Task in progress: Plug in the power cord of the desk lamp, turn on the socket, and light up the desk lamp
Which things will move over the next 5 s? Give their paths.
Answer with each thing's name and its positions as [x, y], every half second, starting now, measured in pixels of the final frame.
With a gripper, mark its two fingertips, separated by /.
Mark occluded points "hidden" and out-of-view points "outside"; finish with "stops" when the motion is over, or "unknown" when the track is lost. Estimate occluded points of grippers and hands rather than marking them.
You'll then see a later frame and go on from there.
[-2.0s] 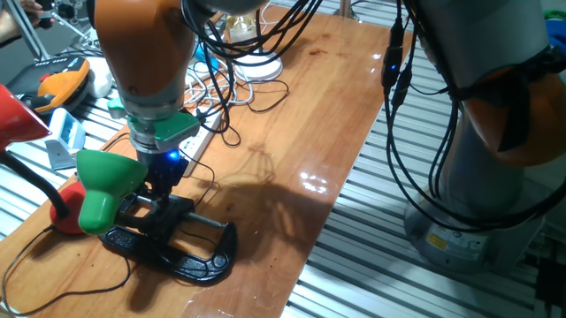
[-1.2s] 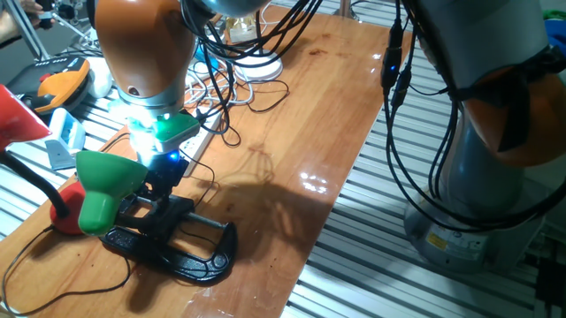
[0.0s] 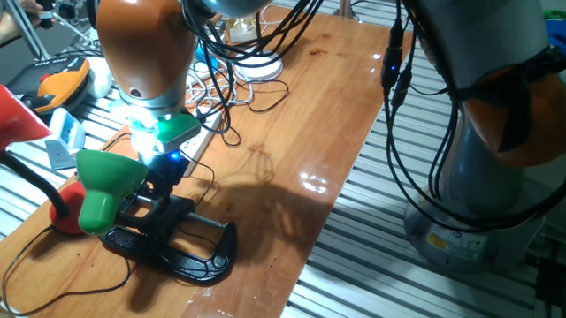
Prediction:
gripper: [163, 200]/[163, 200] [163, 195]/[163, 195] [166, 172]/[166, 172] [170, 135]/[170, 135] [187, 118]/[187, 118] [209, 109]/[209, 109] [210, 107]/[210, 107] [208, 108]/[208, 108] [205, 108]/[205, 108] [201, 109]/[201, 109] [197, 108]/[197, 108]

